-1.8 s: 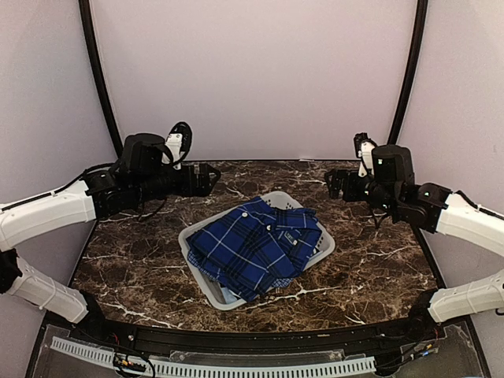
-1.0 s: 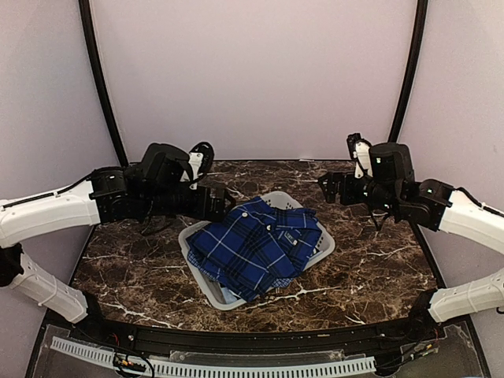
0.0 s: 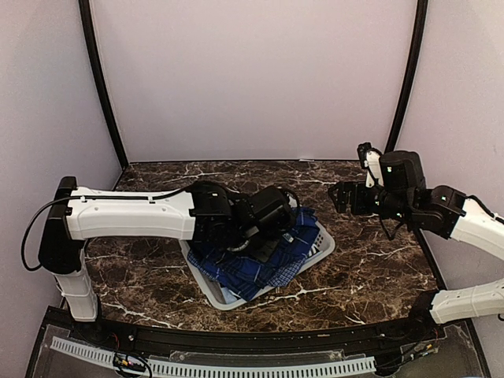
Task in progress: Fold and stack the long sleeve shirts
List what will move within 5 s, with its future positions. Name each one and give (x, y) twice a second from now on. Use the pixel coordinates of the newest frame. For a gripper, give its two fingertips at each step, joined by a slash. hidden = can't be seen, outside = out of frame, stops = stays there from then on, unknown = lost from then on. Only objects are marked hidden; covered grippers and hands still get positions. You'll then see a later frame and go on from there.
blue plaid long sleeve shirt: (253, 248) (222, 205) (190, 162) (151, 125) (134, 213) (137, 228) (139, 230) (141, 228) (143, 226) stops
white plastic laundry basket: (256, 250) (256, 250) (256, 250) (256, 250) (256, 250) (256, 250) (272, 239) (304, 214) (324, 198) (326, 197) (329, 196)
blue small-checked shirt: (252, 248) (252, 248) (252, 248) (252, 248) (252, 248) (252, 248) (267, 237) (300, 209) (319, 192) (321, 190) (324, 189)
robot's left gripper: (263, 237)/(266, 238) (243, 182)/(244, 182) (189, 110)/(190, 111) (133, 62)/(135, 62) (125, 171)/(126, 171) (139, 212)/(140, 212) (150, 213)/(151, 213) (157, 209)/(158, 209) (162, 206)/(163, 205) stops
robot's right gripper: (329, 190)/(360, 188) (329, 190)/(360, 187) (324, 191)/(355, 188) (318, 195)/(349, 190) (303, 209)/(331, 201) (278, 200)/(282, 199) (290, 209)/(290, 209) (340, 180)/(340, 180) (340, 155)/(348, 156) (261, 176)/(272, 175) (248, 212)/(259, 209)

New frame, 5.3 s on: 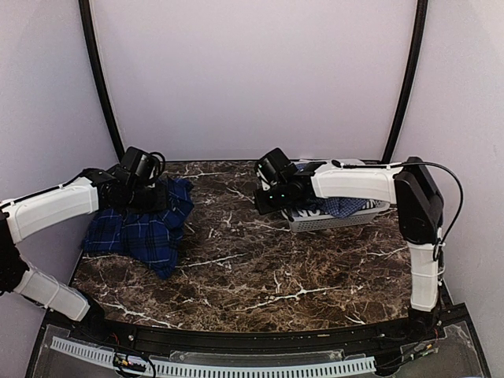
blue plaid long sleeve shirt: (144, 224) (147, 227) (177, 217) (242, 227) (262, 248) (262, 254) (262, 254) (262, 254) (261, 252) (259, 249) (256, 248)
white plastic laundry basket: (332, 195) (358, 181) (363, 179) stops
blue small-checked shirt: (328, 188) (355, 175) (361, 172) stops
robot's left gripper: (164, 202)/(165, 202) (172, 204)/(173, 204) (210, 181)/(211, 181) (245, 129)/(247, 129) (208, 189)/(229, 188) (170, 220)/(191, 213) (185, 255)/(204, 247) (195, 260)/(208, 253) (198, 244)/(199, 243) (188, 219)/(189, 219) (185, 223)/(186, 223)
robot's right gripper: (258, 206)/(269, 203) (297, 188)/(307, 186) (292, 167)/(305, 166) (312, 125)/(329, 127) (290, 183)/(311, 179) (259, 200)/(279, 192) (248, 212)/(267, 204) (247, 219)/(263, 212) (254, 211)/(254, 211) (246, 206)/(260, 201) (249, 222)/(262, 217)

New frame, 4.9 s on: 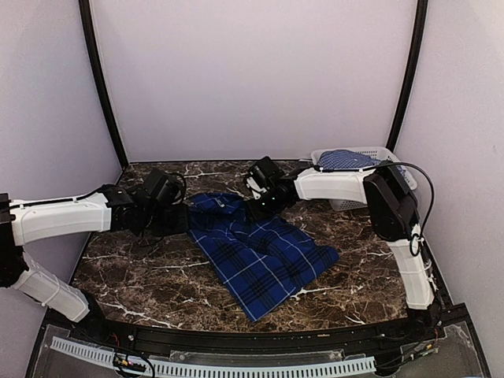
blue plaid long sleeve shirt: (257, 249) (253, 245) (247, 204) (228, 128) (220, 134) (213, 257) (211, 256) (211, 256) (210, 256) (211, 253) (214, 245)
robot's left gripper: (186, 223)/(186, 222) (182, 219)/(183, 219) (169, 171)/(170, 171) (136, 78)/(136, 78) (106, 36)/(107, 36) (167, 178)/(168, 178) (155, 164)/(170, 163) (149, 159)/(171, 154) (177, 194)/(200, 190) (185, 209)/(207, 204) (198, 220)/(220, 216)
robot's right gripper: (247, 218)/(262, 212) (257, 217)/(257, 217) (278, 160)/(279, 160) (304, 91)/(304, 91) (294, 68)/(295, 68) (265, 210)/(282, 208) (290, 247)/(310, 241) (307, 267)/(332, 262) (305, 278)/(325, 277) (311, 249)/(311, 249) (326, 139)/(326, 139)

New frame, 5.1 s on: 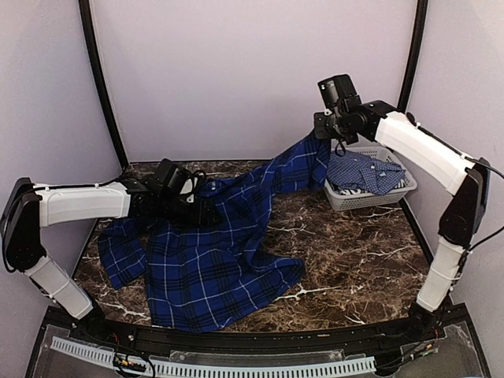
blue plaid long sleeve shirt: (214, 243) (239, 238) (256, 235) (250, 242) (238, 255) (235, 257) (232, 262) (230, 259) (229, 256) (228, 252) (228, 251)
robot's left gripper: (201, 224)/(223, 220) (217, 250)/(238, 251) (225, 270)/(246, 273) (209, 285)/(231, 289) (183, 306)/(205, 310) (211, 249)/(233, 249) (232, 217)/(245, 216) (232, 200)/(243, 199) (229, 182)/(246, 178) (225, 174)/(247, 168) (217, 161)/(237, 156)
robot's right gripper: (328, 126)/(328, 126) (341, 103)/(341, 103) (351, 117)/(357, 116) (325, 121)/(348, 117) (283, 189)/(298, 185) (287, 250)/(296, 247) (296, 260)/(305, 257) (296, 263)/(305, 260) (294, 266)/(303, 263) (291, 260)/(303, 257) (277, 242)/(291, 238)

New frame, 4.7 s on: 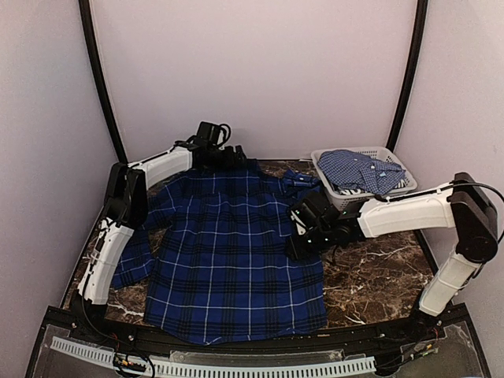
blue plaid long sleeve shirt: (228, 251) (228, 251) (228, 251) (228, 251) (228, 251) (228, 251) (229, 250) (232, 250) (235, 251) (238, 255) (238, 256)
robot's left gripper: (223, 165)/(245, 159) (206, 171)/(227, 165) (155, 210)/(178, 200) (118, 262)/(141, 248) (113, 289)/(131, 273) (117, 279)/(118, 278) (85, 220)/(86, 220) (92, 148)/(92, 147) (167, 144)/(167, 145) (238, 226)/(238, 227) (254, 230)/(255, 230)
robot's right gripper: (285, 253)/(299, 249) (275, 240)/(289, 237) (270, 237)/(284, 234) (267, 235)/(281, 232) (269, 238)/(282, 235) (267, 239)/(280, 236) (266, 237)/(279, 234) (262, 215)/(276, 212) (269, 197)/(283, 195) (275, 201)/(290, 199) (280, 216)/(296, 211)

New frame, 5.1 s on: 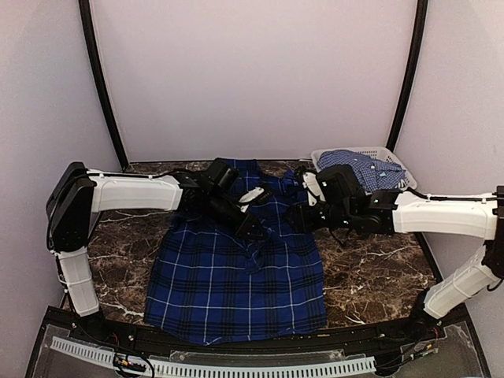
blue plaid long sleeve shirt: (239, 256) (239, 256) (239, 256) (239, 256) (239, 256) (239, 256) (239, 254) (240, 251) (240, 251) (243, 245) (257, 239)
robot's left gripper: (266, 238)/(266, 238) (262, 227)/(278, 234) (194, 191)/(215, 186) (170, 215)/(192, 208) (159, 229)/(180, 220) (150, 261)/(168, 252) (144, 282)/(164, 273) (139, 298)/(157, 290) (148, 304)/(152, 302) (170, 282)/(171, 282) (219, 289)/(220, 289)
robot's right gripper: (283, 216)/(300, 211) (286, 222)/(304, 214) (249, 261)/(264, 247) (247, 273)/(260, 259) (248, 259)/(248, 259) (244, 202)/(244, 202) (275, 152)/(276, 152) (285, 139)/(285, 139) (286, 137)/(286, 137) (293, 125)/(293, 125) (318, 122)/(318, 122)

